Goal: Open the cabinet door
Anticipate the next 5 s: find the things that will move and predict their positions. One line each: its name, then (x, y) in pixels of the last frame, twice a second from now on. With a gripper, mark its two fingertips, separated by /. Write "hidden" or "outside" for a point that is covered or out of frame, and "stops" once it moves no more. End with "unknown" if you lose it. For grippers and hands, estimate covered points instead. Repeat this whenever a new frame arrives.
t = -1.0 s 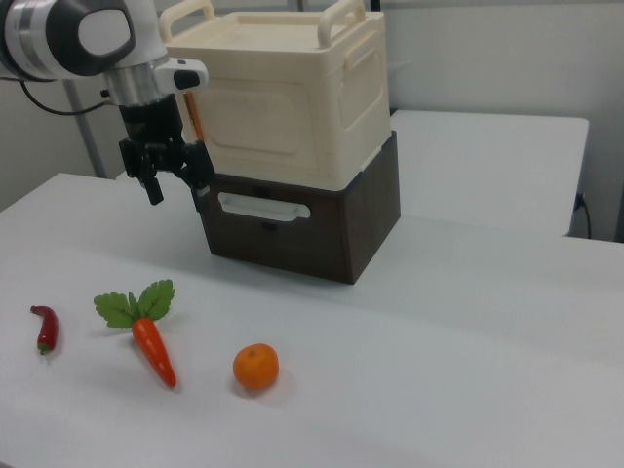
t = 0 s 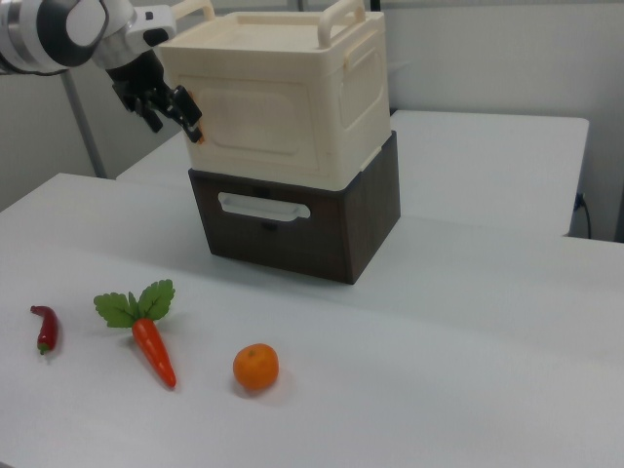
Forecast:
black robot gripper: (158, 130)/(198, 140) (165, 122)/(205, 128) (173, 115)/(210, 117) (179, 117)/(206, 119) (186, 119)/(202, 120) (190, 122)/(198, 122) (184, 126)/(191, 126) (173, 121)/(187, 122) (153, 101)/(188, 103) (150, 91)/(189, 93) (151, 83)/(190, 85)

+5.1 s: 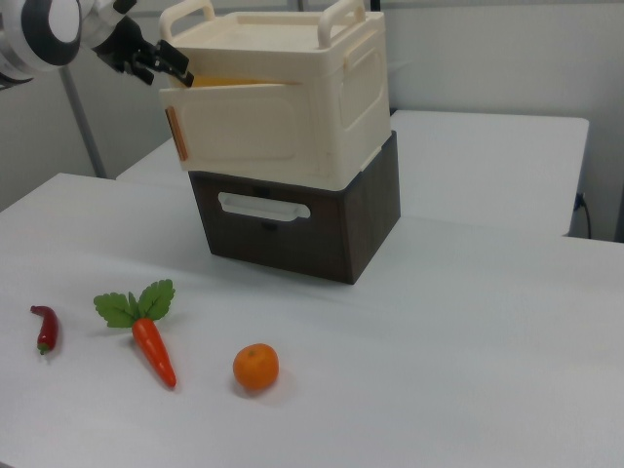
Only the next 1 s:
cream cabinet door with copper handle: (241, 131) (246, 144) (252, 157)
black robot gripper: (151, 82)/(190, 84) (143, 109)/(186, 110) (134, 137)/(182, 136)

